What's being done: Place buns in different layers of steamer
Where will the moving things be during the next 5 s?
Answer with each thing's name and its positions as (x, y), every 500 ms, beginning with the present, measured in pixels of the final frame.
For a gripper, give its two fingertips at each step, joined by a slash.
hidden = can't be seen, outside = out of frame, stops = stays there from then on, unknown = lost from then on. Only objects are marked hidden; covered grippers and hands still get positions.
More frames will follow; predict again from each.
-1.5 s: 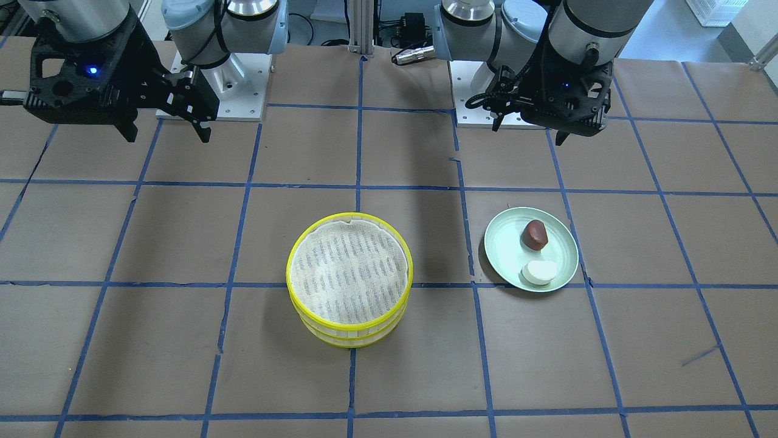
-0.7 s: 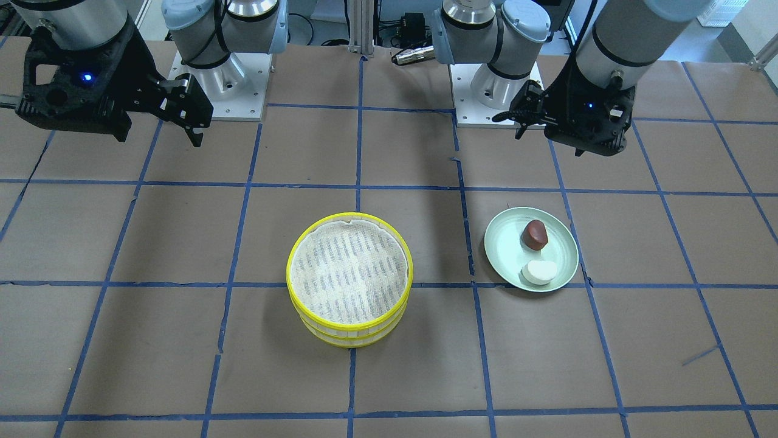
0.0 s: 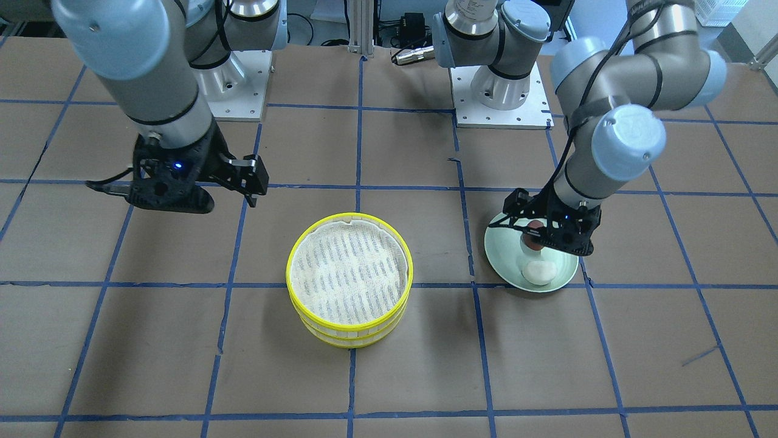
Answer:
yellow-rimmed steamer layer: (350, 275) (350, 275) (350, 275) (349, 274) (349, 273) (344, 270) (266, 242) (198, 217) (193, 219) (188, 221) (216, 233)
white bun: (540, 271) hidden hidden hidden hidden hidden hidden hidden hidden (349, 304) hidden
robot's left gripper: (557, 236)/(513, 224) (564, 267)/(521, 254) (559, 281)/(520, 269) (550, 281)/(532, 276) (553, 284)/(548, 283) (524, 278)/(518, 277) (474, 276)/(468, 275) (385, 282)/(381, 282) (359, 294)/(339, 289) (415, 297)/(367, 286) (509, 261)/(464, 254)
robot's right gripper: (255, 202)/(203, 198) (302, 237)/(254, 233) (314, 265)/(271, 261) (311, 275)/(274, 272) (298, 275)/(284, 273) (280, 265)/(276, 265) (209, 230)/(204, 230) (127, 215)/(121, 215) (120, 222)/(115, 222) stops

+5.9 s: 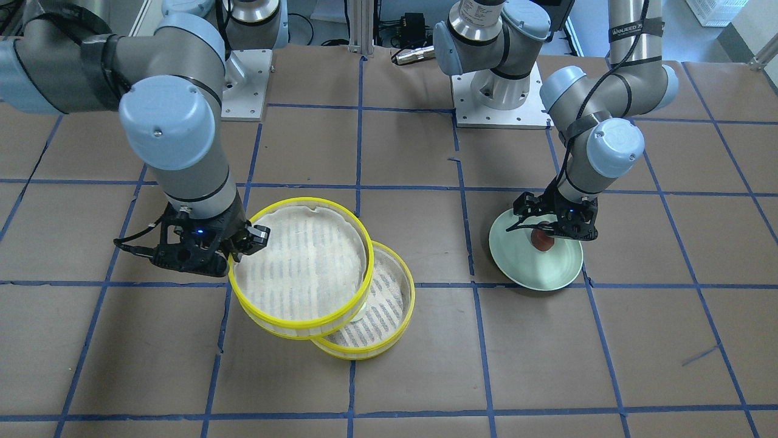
yellow-rimmed steamer layer: (301, 268) (331, 276) (359, 284) stops
brown bun: (542, 236) (542, 236) (542, 235) (536, 219) (530, 203) (527, 191) (527, 181) (513, 179) (494, 181) (453, 199) (413, 217)
robot's left gripper: (560, 223)/(521, 219) (564, 234)/(527, 230) (554, 234)/(532, 232) (542, 236)/(537, 235) (526, 213)/(521, 212) (525, 174)/(520, 173) (527, 171)/(523, 170) (527, 171)/(523, 170) (497, 175)/(492, 174) (459, 190)/(455, 187) (402, 228)/(398, 225)
robot's right gripper: (235, 254)/(230, 253) (286, 268)/(281, 267) (295, 272)/(290, 271) (294, 270)/(290, 269) (294, 271)/(290, 270) (296, 272)/(291, 271) (307, 275)/(278, 269) (252, 248)/(196, 243) (200, 170)/(137, 167) stops

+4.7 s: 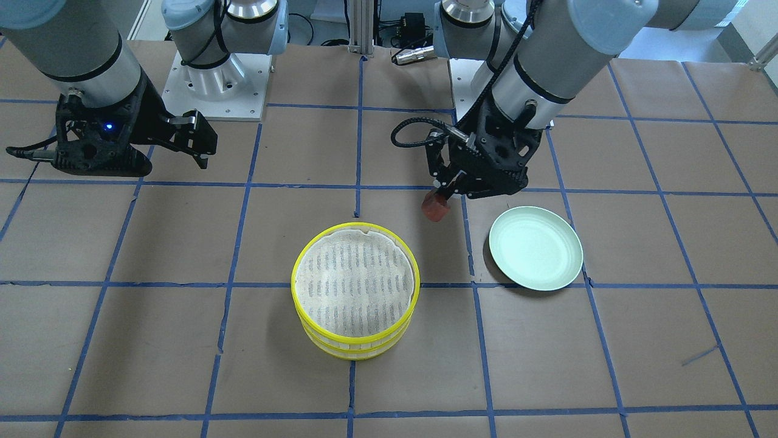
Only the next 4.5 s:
brown bun: (435, 207) (401, 223) (369, 239) (362, 262) (354, 262) (346, 261) (343, 264) (346, 273) stops
robot's left gripper: (439, 201)/(435, 198) (383, 235)/(379, 232) (374, 232)/(370, 229) (368, 255)/(364, 252) (360, 277)/(357, 274) (370, 277)/(345, 253) (377, 280)/(340, 244) (386, 265)/(346, 227) (473, 204)/(424, 175) (547, 161)/(495, 150)

